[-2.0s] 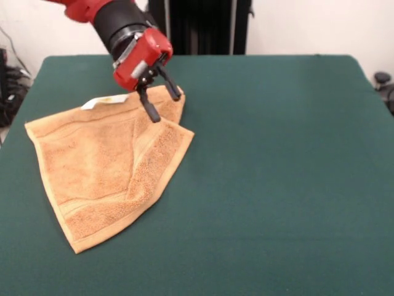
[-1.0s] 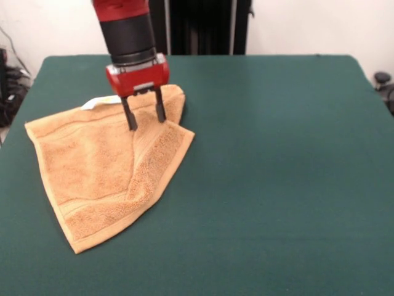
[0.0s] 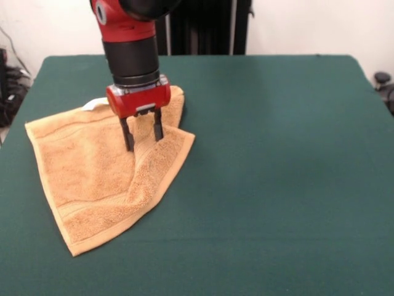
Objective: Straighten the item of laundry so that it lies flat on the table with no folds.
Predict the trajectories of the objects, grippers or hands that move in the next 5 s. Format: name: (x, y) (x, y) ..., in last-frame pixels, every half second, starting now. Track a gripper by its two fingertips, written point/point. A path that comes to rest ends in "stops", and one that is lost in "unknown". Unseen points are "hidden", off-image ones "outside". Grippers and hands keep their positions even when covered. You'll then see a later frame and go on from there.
orange towel: (106, 162) (106, 162) (106, 162) (107, 163) (107, 163) (113, 163) (128, 164) (154, 165) (163, 166) (169, 166) (172, 166)
gripper: (157, 142)/(136, 148) (157, 142)/(136, 148) (157, 142)/(134, 146) (157, 143)/(135, 146) (159, 143)/(136, 147) (162, 143)/(140, 147) (183, 145)/(161, 149) (208, 145)/(187, 151) (214, 144)/(193, 150) (222, 145)/(201, 151) (232, 146)/(213, 150)

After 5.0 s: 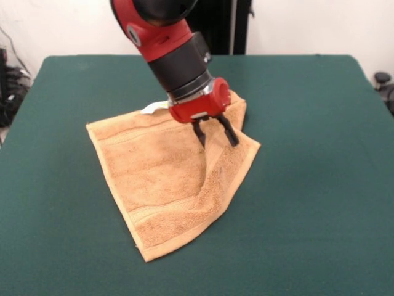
orange towel: (172, 166) (174, 166) (175, 166) (175, 166) (176, 166) (177, 166) (179, 166) (180, 166) (180, 167) (178, 172) (161, 181)
gripper: (231, 146)/(213, 150) (249, 140)/(231, 144) (259, 131)/(242, 136) (260, 126)/(244, 131) (266, 126)/(250, 131) (268, 127)/(253, 131) (280, 127)/(265, 132) (283, 132)/(269, 136) (284, 134)/(270, 138) (284, 143)/(270, 147) (270, 177)/(249, 180)

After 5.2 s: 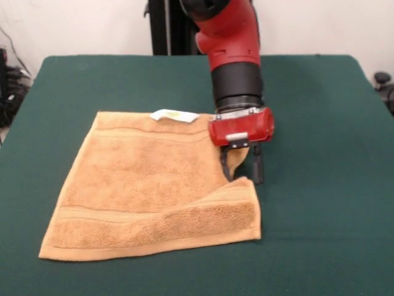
orange towel: (156, 184) (130, 182) (120, 177) (117, 174) (116, 173) stops
gripper: (256, 183)/(232, 186) (217, 184)/(192, 184) (204, 164)/(181, 167) (221, 144)/(200, 145) (236, 135)/(217, 136) (235, 133)/(216, 133) (233, 128)/(213, 129) (223, 126)/(203, 126) (213, 120)/(193, 120) (211, 109)/(190, 110) (210, 107)/(189, 108)

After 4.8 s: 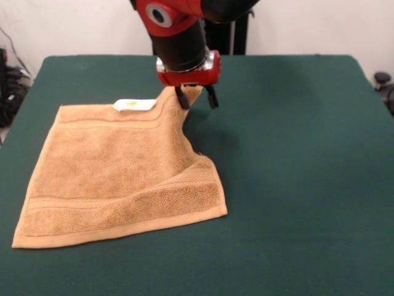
gripper: (211, 108)/(190, 108) (210, 107)/(189, 108) (203, 105)/(182, 105) (193, 102)/(173, 101) (187, 105)/(168, 103) (169, 96)/(149, 93) (162, 92)/(141, 89) (162, 93)/(141, 90) (160, 91)/(139, 88) (154, 81)/(132, 77) (146, 79)/(125, 75)

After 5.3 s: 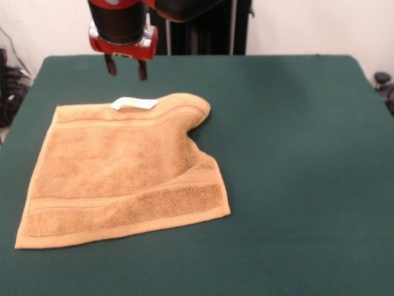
orange towel: (118, 171) (118, 171) (118, 171) (118, 171) (118, 171) (117, 172) (115, 173) (109, 178) (99, 184) (84, 190) (83, 190)
gripper: (140, 79)/(118, 75) (142, 85)/(120, 82) (142, 104)/(121, 101) (142, 116)/(121, 113) (144, 134)/(123, 132) (141, 139)/(120, 138) (137, 141)/(115, 140) (127, 143)/(105, 142) (111, 147)/(88, 145) (90, 151)/(66, 148) (89, 152)/(65, 149)

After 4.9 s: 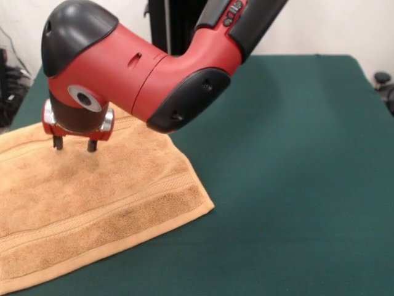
orange towel: (83, 190) (83, 191) (81, 194) (81, 198) (84, 202) (89, 205) (95, 208) (99, 210) (101, 211) (105, 213) (109, 213)
gripper: (89, 152)/(65, 149) (89, 153)/(65, 150) (88, 156)/(65, 153) (88, 160)/(66, 157) (91, 163)/(69, 160) (97, 165)/(75, 162) (104, 167)/(83, 165) (108, 168)/(86, 166) (111, 168)/(89, 166) (114, 169)/(91, 167) (123, 170)/(100, 168)

